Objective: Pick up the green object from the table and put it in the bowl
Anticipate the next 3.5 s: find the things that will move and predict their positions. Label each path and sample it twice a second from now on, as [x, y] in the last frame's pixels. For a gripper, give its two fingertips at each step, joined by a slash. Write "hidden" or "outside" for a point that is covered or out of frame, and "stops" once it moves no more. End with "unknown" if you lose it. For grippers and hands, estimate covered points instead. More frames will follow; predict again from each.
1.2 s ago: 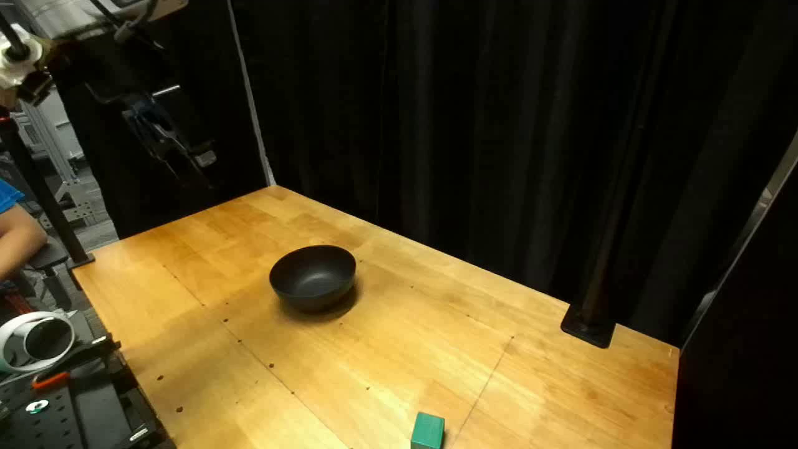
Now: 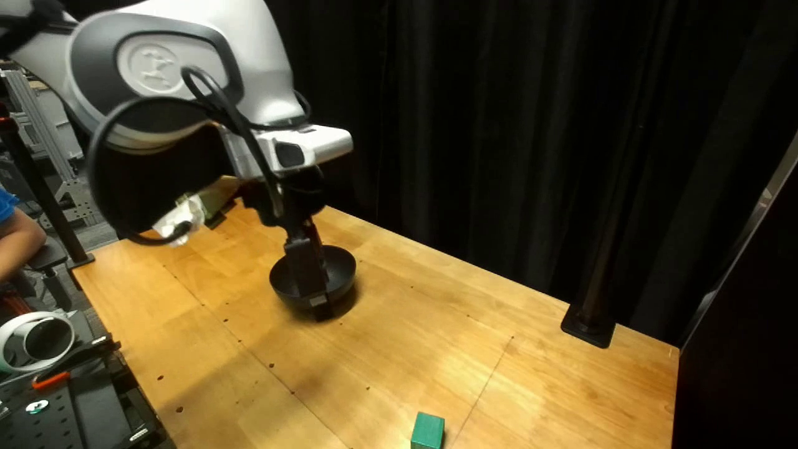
green cube: [428, 434] [428, 434] [428, 434] hidden hidden [418, 435] [375, 368] [330, 296]
robot gripper: [324, 319]/[319, 284] [380, 373]/[386, 342] [435, 427]/[452, 399] [444, 448]/[464, 422] [420, 448]/[439, 422] [416, 448]/[426, 429] [374, 380]/[382, 362] [329, 305]/[336, 291]

